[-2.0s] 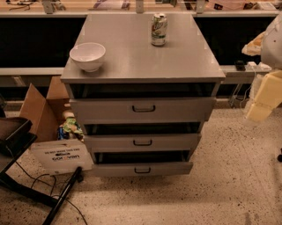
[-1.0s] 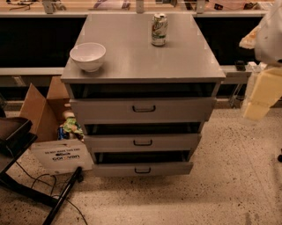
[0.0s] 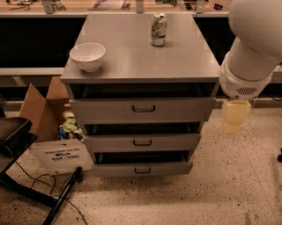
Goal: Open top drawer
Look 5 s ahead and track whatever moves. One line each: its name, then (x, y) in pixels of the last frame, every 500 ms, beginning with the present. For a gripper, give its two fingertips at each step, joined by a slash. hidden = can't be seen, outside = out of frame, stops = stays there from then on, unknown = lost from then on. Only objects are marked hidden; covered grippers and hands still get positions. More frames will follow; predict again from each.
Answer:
gray drawer with black handle: (143, 105) (143, 105) (143, 105) (143, 105) (143, 105) (143, 105) (143, 105) (143, 111) (143, 115) (145, 117) (145, 119)
robot gripper: (230, 138)/(225, 127) (217, 138)/(214, 128) (205, 139)/(202, 129) (195, 139)/(193, 129) (187, 137)/(186, 126) (186, 132)/(186, 121) (185, 123)/(185, 117) (189, 123)/(188, 118) (192, 126)/(190, 122) (197, 130)/(195, 125) (198, 132)/(196, 127)

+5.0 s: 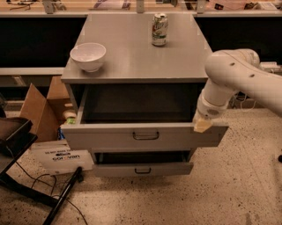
gray drawer with black handle: (145, 119) (145, 120) (145, 120) (145, 120) (145, 120) (145, 120) (145, 121) (145, 130) (145, 135) (146, 139) (146, 143)
robot gripper: (198, 132)/(196, 127) (199, 135)/(197, 130) (199, 135)/(197, 130) (200, 137)/(198, 131) (202, 144)/(200, 135) (205, 151)/(203, 139) (210, 162)/(209, 150) (214, 161)/(212, 154) (220, 165)/(217, 159) (227, 172)/(223, 166) (233, 179)/(229, 172)

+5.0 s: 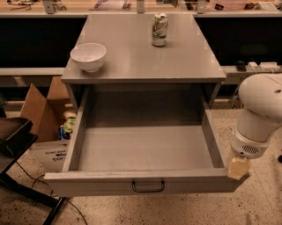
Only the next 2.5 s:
robot gripper: (233, 179)/(229, 172) (233, 179)/(229, 172) (233, 179)/(229, 172) (232, 187)/(228, 176) (236, 191)/(232, 178) (241, 190)/(236, 177)

